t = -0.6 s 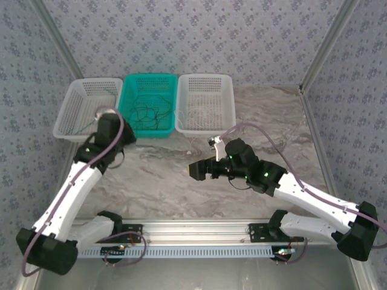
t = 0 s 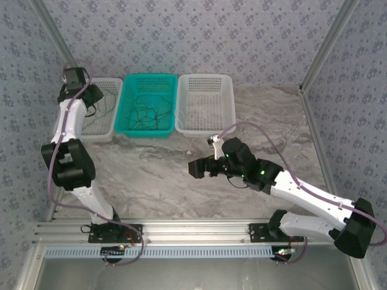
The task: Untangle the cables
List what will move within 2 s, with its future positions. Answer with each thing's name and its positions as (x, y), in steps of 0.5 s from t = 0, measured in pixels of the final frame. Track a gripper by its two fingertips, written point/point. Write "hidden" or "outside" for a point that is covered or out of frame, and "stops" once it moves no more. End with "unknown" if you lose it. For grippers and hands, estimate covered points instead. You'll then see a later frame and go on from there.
robot's left gripper: (90, 98)/(96, 93) (102, 107)/(110, 100) (136, 146)/(148, 143) (116, 154)/(139, 151) (99, 153)/(122, 148)
robot's right gripper: (189, 165)/(206, 159) (201, 154)/(221, 151) (257, 141)/(280, 148) (267, 144)/(288, 149) (262, 138)/(283, 140)

